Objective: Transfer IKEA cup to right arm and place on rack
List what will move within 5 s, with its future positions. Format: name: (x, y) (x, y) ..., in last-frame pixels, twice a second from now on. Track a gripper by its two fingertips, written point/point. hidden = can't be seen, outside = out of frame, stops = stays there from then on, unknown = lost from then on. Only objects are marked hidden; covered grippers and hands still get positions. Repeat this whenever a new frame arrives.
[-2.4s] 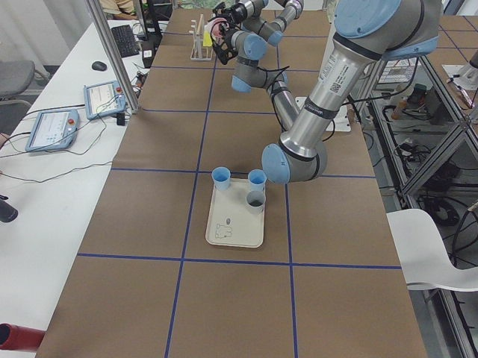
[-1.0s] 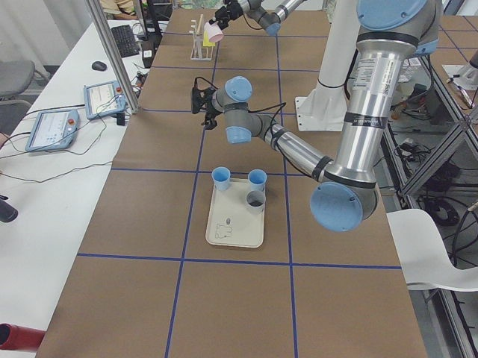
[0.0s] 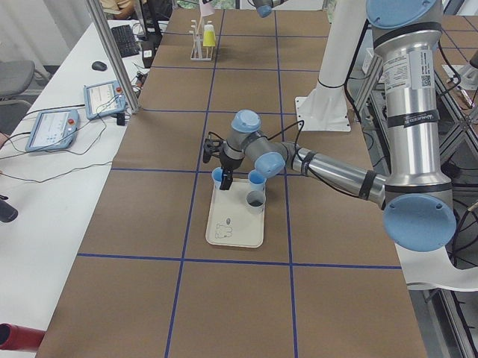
pink cup: (207, 8) (208, 5) (209, 4) (210, 5) (210, 7) (209, 10) (209, 12) (209, 15) (209, 18) (209, 23) (209, 27)
grey cup: (255, 202) (255, 202) (256, 200) (256, 193) (256, 186) (255, 183) (254, 182) (254, 181) (251, 178) (238, 165) (229, 157)
robot's left gripper: (223, 191)/(224, 172) (247, 209)/(247, 190) (255, 215)/(254, 198) (257, 204)/(257, 202) (256, 192)/(256, 192) (253, 190)/(253, 189) (252, 187)/(252, 187) (252, 186)/(252, 186) (252, 186)/(252, 185) (245, 179)/(245, 179) (226, 149)/(226, 149)
robot's right gripper: (202, 3)/(204, 2) outside outside (206, 1)/outside (205, 5)/(207, 1) (204, 8)/(206, 4) (203, 13)/(205, 9) (204, 15)/(206, 11) stops

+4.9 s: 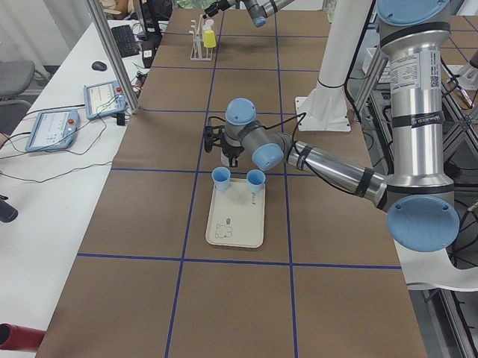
grey cup: (229, 157) hidden hidden hidden hidden (212, 34) (217, 33) (223, 31) (228, 31) stops
robot's left gripper: (232, 161)/(232, 161) (213, 117)/(213, 116) (208, 86)/(208, 86) (206, 69)/(206, 68) (210, 53)/(210, 52) (218, 44)/(217, 44) (224, 41)/(224, 41) (228, 39)/(228, 39) (233, 39)/(232, 39) stops
robot's right gripper: (203, 19)/(204, 14) (203, 14)/(204, 13) (208, 11)/(210, 18) (213, 10)/(217, 26) (220, 15)/(227, 34) (227, 20)/(235, 40) (227, 20)/(235, 40) (225, 20)/(233, 40) (224, 20)/(232, 40) stops

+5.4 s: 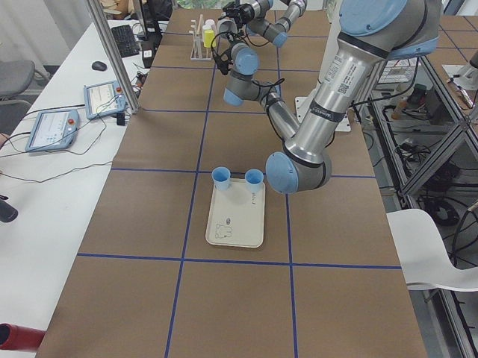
grey cup: (227, 28) (214, 26) (200, 24) (191, 21) (187, 18) (187, 17) (186, 16) (186, 16) (186, 20) (187, 25) (188, 30)
blue cup: (221, 178) (221, 178) (221, 178) (221, 179) (222, 177) (222, 173) (222, 169) (221, 163) (218, 152) (214, 132) (208, 108)
robot's left gripper: (236, 50)/(230, 38) (220, 95)/(215, 74) (210, 141)/(209, 120) (207, 176)/(209, 157) (214, 190)/(216, 173) (220, 191)/(221, 177) (224, 181)/(224, 180) (223, 167)/(223, 166) (220, 157)/(220, 156) (216, 143)/(216, 143) (212, 123)/(212, 123)
robot's right gripper: (220, 21)/(225, 35) (211, 24)/(213, 36) (195, 21)/(197, 28) (186, 15)/(189, 17) (184, 13)/(187, 13) (181, 9)/(184, 8) (180, 8)/(184, 6) (184, 14)/(187, 11) (182, 18)/(186, 15) (184, 24)/(187, 21) (185, 28)/(188, 25)

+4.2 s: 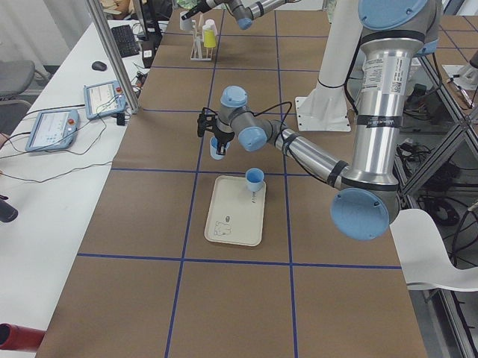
grey cup: (186, 22) (187, 27) (188, 32) (190, 37) stops
blue cup: (217, 148) (212, 124) (207, 100) (201, 76) hidden hidden hidden (204, 17) (210, 15) (216, 14) (219, 13)
robot's left gripper: (219, 153)/(219, 152) (215, 138)/(215, 138) (210, 112)/(210, 112) (205, 80)/(205, 80) (207, 54)/(207, 54) (208, 40)/(208, 39) (208, 30)/(207, 29) (209, 25)/(209, 25) (214, 24)/(214, 24) (221, 22)/(220, 22) (225, 22)/(224, 21)
robot's right gripper: (182, 20)/(186, 17) (184, 26)/(188, 23) (185, 28)/(189, 25) (185, 23)/(188, 20) (192, 9)/(195, 14) outside/(209, 9) outside/(219, 17) (211, 3)/(221, 23) stops

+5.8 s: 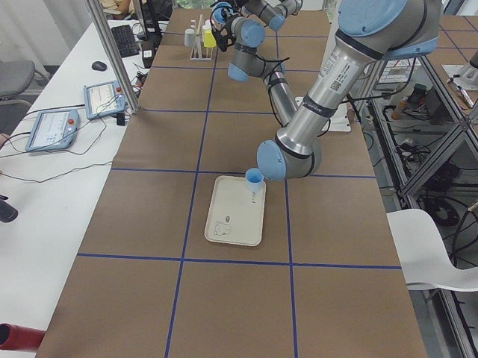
blue cup: (222, 13) (221, 16) (212, 19) (203, 15) (194, 9) (189, 6) (188, 5) (187, 6) (188, 11) (188, 16) (190, 21)
blue cup: (255, 179) (255, 179) (255, 179) (255, 179) (255, 179) (254, 179) (254, 180) (252, 176) (248, 166) (243, 156) (236, 144)
robot's left gripper: (226, 23)/(225, 20) (231, 51)/(222, 31) (221, 112)/(216, 90) (224, 160)/(222, 140) (240, 183)/(237, 164) (254, 191)/(252, 174) (260, 193)/(257, 178) (258, 179)/(258, 178) (251, 167)/(251, 167) (247, 160)/(247, 160) (244, 155)/(244, 155)
robot's right gripper: (211, 7)/(218, 22) (211, 9)/(216, 23) (204, 12)/(208, 23) (191, 9)/(194, 15) (186, 3)/(188, 6) (184, 0)/(186, 2) outside (181, 0)/outside (181, 7)/(184, 5) (181, 13)/(184, 10) (183, 16)/(186, 13)

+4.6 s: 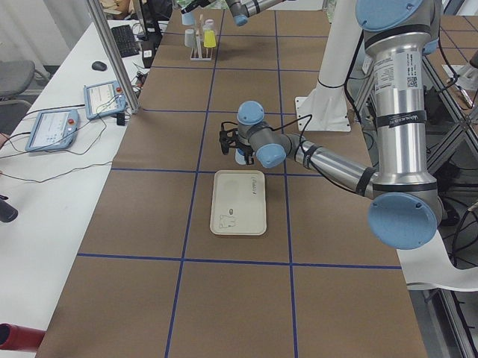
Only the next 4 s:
blue cup: (188, 17) (190, 22) (191, 27) stops
blue cup: (243, 154) (235, 142) (226, 129) (209, 87) (197, 60) (199, 44) (203, 33) (208, 31) (213, 28)
robot's left gripper: (247, 159)/(247, 159) (244, 154)/(244, 154) (230, 133)/(230, 133) (215, 92)/(215, 91) (204, 62)/(203, 61) (205, 47)/(204, 47) (207, 41)/(207, 40) (211, 38)/(211, 37) (218, 35)/(218, 34)
robot's right gripper: (182, 14)/(185, 11) (183, 16)/(187, 13) (185, 20)/(189, 16) (184, 17)/(188, 13) (185, 11)/(188, 13) (196, 7)/(200, 20) (207, 9)/(213, 27) (216, 12)/(222, 32) (216, 11)/(223, 31)

